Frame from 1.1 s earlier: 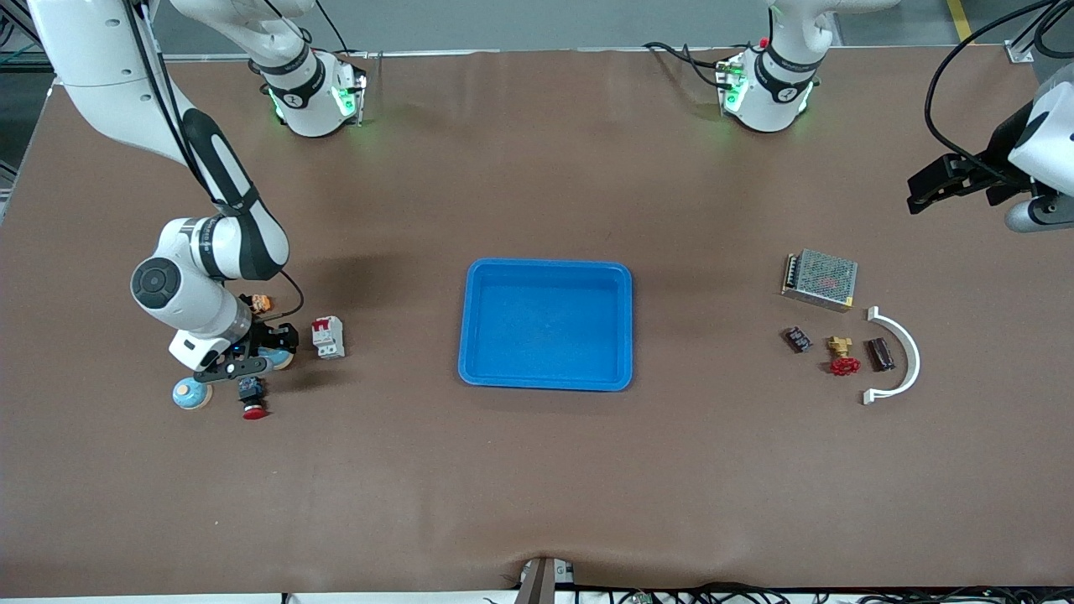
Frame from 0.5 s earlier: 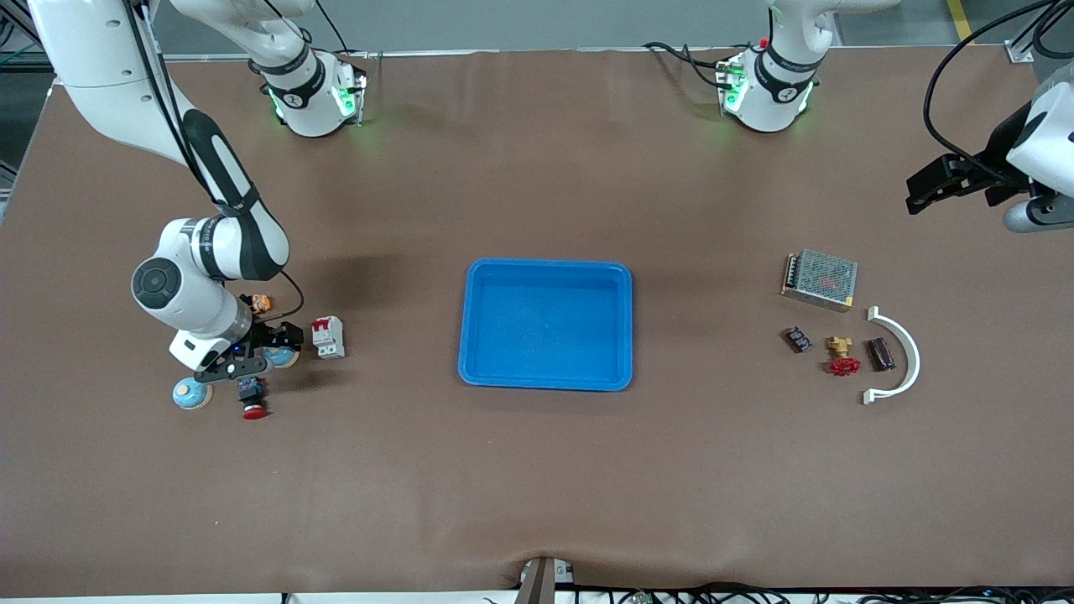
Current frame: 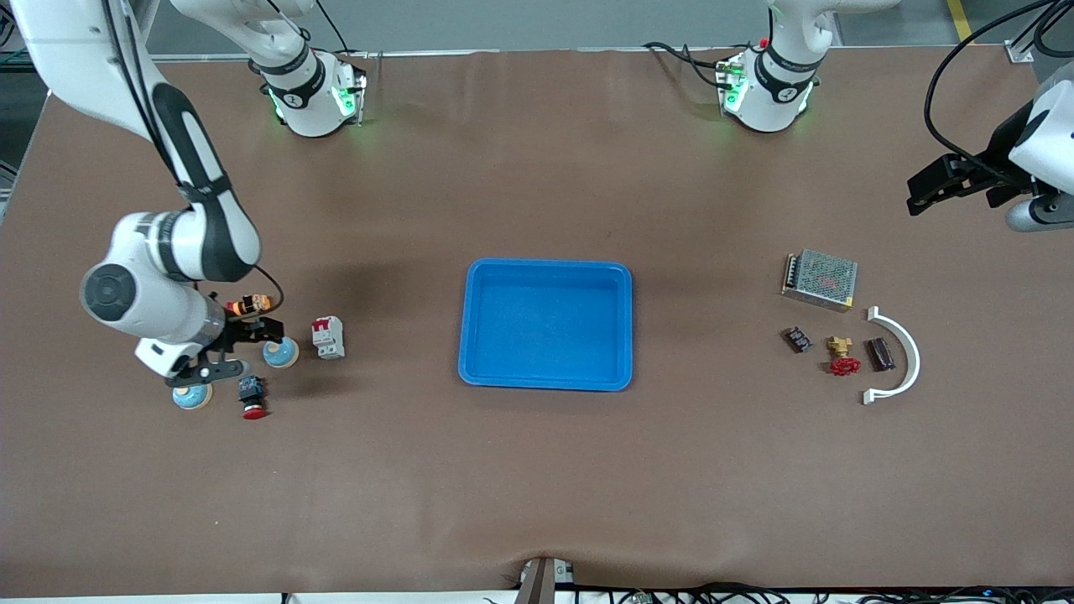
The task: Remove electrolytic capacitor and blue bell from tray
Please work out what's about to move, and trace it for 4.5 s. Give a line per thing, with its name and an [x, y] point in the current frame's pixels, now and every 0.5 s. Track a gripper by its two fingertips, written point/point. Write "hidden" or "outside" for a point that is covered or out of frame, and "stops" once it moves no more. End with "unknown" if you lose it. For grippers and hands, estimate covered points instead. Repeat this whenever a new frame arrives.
robot's right gripper: [232, 347]/[277, 339] [154, 291]/[209, 281] [72, 256]/[138, 247] [42, 247]/[109, 250] [27, 241]/[97, 245] [10, 240]/[82, 243] [11, 241]/[83, 244] [20, 243]/[92, 244] stops

